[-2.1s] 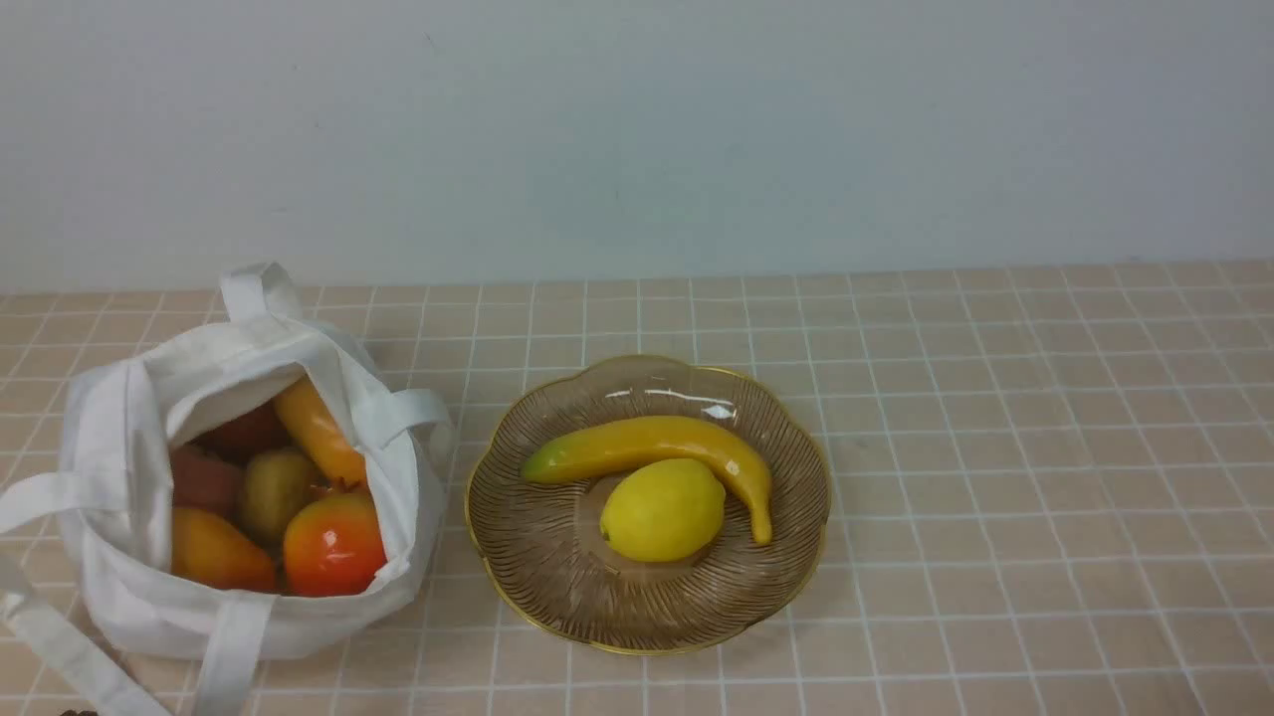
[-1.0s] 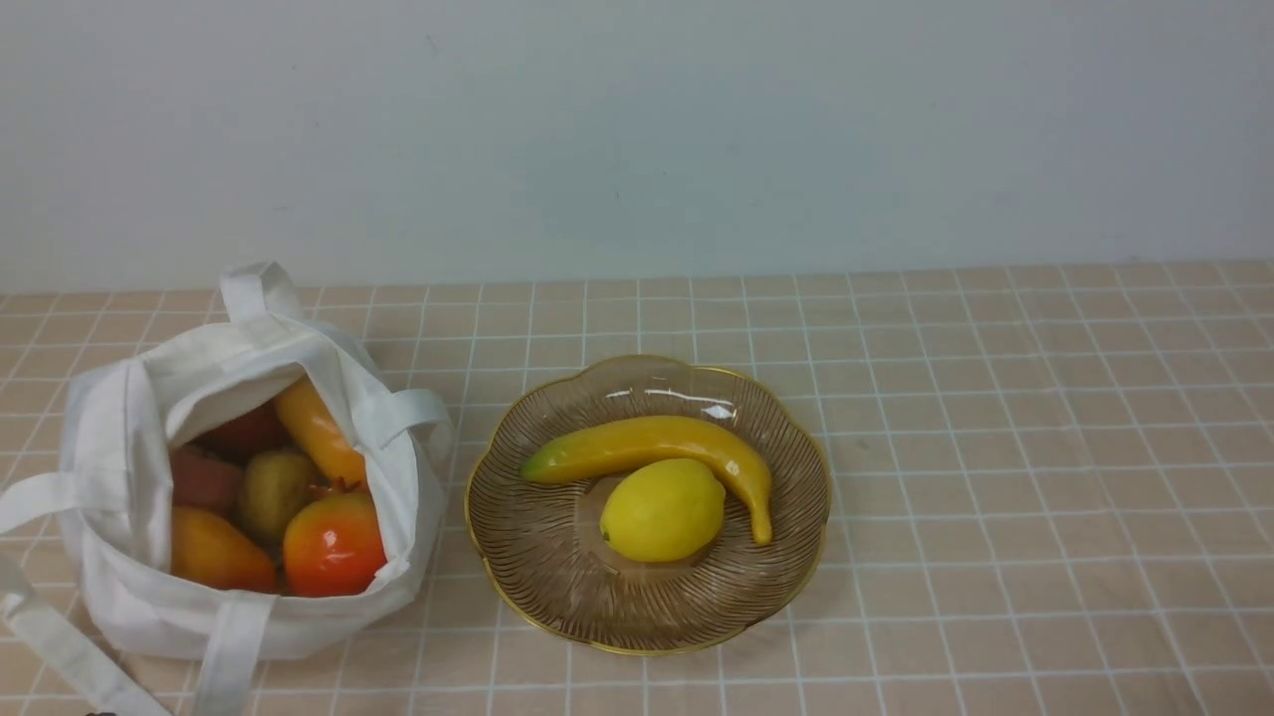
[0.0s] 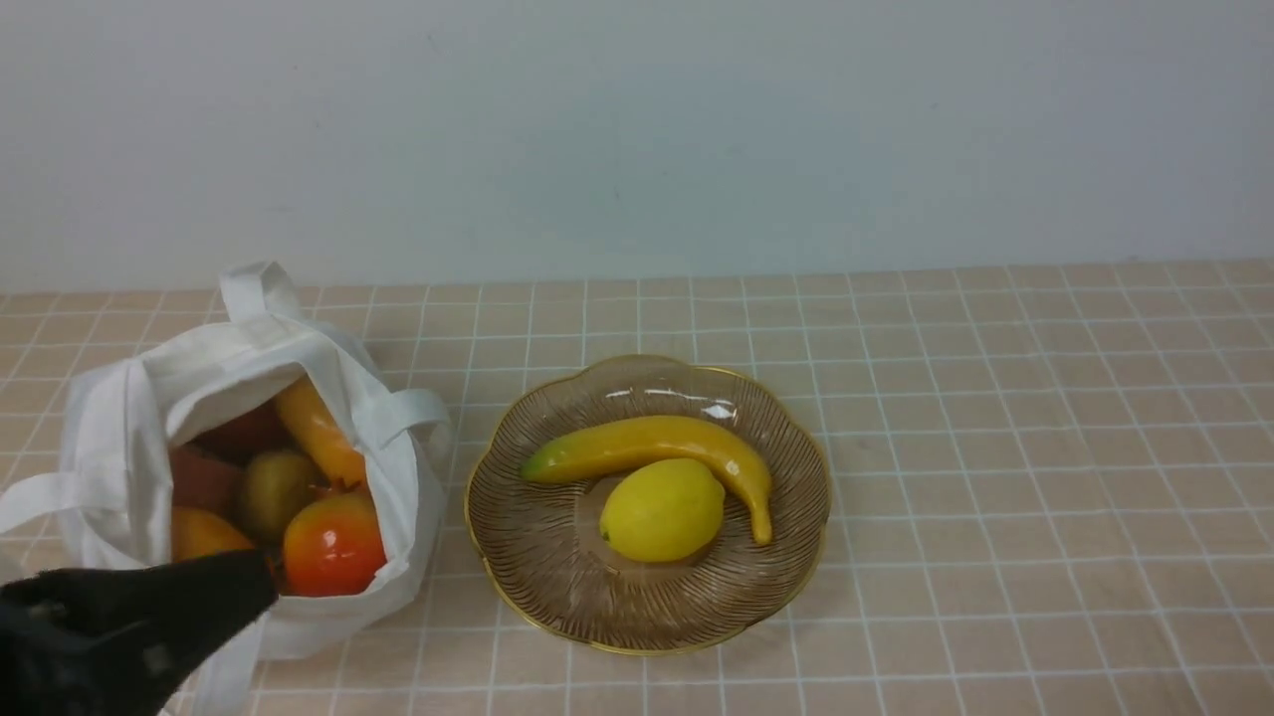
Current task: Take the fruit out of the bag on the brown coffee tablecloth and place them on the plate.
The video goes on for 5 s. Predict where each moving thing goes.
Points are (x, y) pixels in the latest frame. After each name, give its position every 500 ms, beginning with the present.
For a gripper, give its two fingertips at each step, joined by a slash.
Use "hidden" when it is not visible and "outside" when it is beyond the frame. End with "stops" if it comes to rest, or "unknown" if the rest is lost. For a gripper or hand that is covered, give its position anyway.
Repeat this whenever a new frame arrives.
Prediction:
brown kiwi: (279, 495) (279, 495) (279, 495) (275, 495) (269, 495) (269, 495) (261, 499) (266, 500) (234, 495) (296, 474) (539, 436)
red-orange round fruit: (334, 545) (334, 545) (333, 547) (324, 552) (310, 557) (316, 555) stops
robot's left gripper: (254, 573)/(254, 573) (238, 508)/(270, 508) (256, 521)/(361, 523) (291, 556)/(376, 556) (270, 532)/(320, 537) (227, 448)/(227, 448) (238, 490)/(292, 493) (243, 485)/(314, 492) (226, 473)/(286, 478) (148, 414)/(223, 416) (509, 410)/(565, 417)

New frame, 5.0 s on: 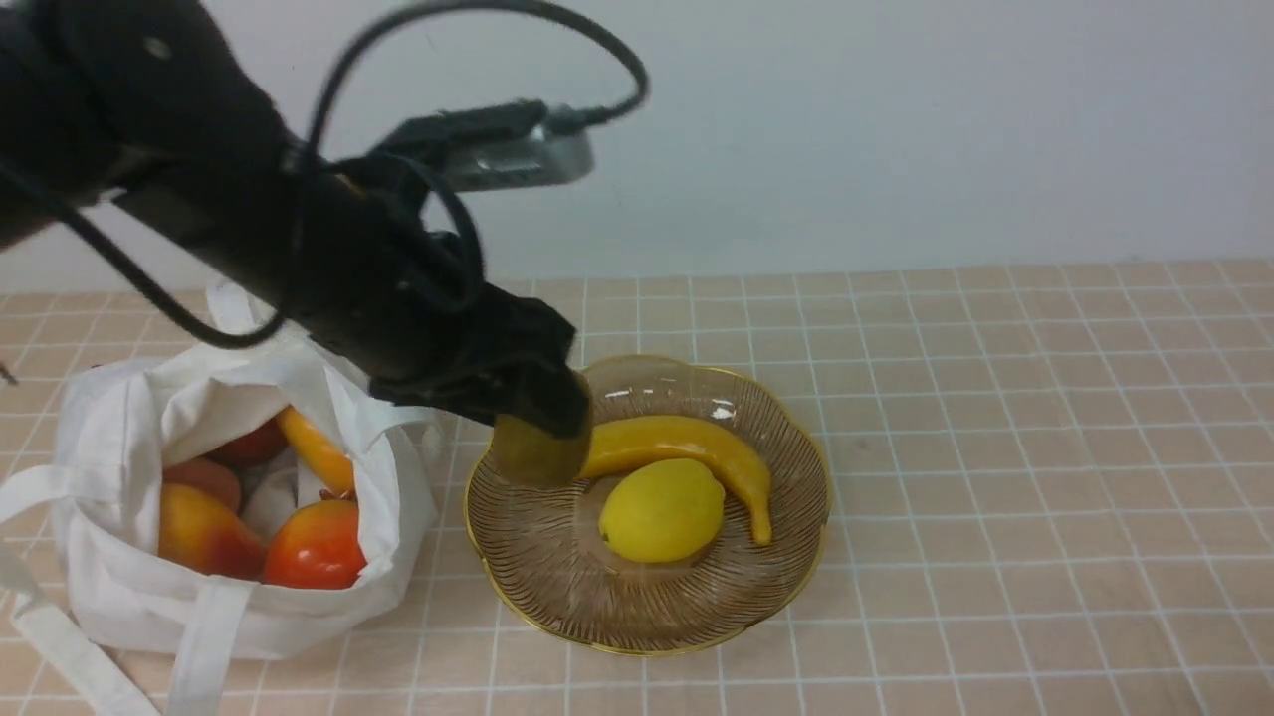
brown kiwi: (539, 436) (635, 473) (557, 571) (563, 569) stops
yellow lemon: (663, 511) (675, 501) (713, 493) stops
robot's left gripper: (509, 410)/(565, 417) (620, 449)/(671, 465) (592, 409)/(682, 447) (543, 334)/(547, 336) (282, 425)/(282, 425) (46, 599)/(46, 599) (136, 657)/(136, 657) outside outside stops

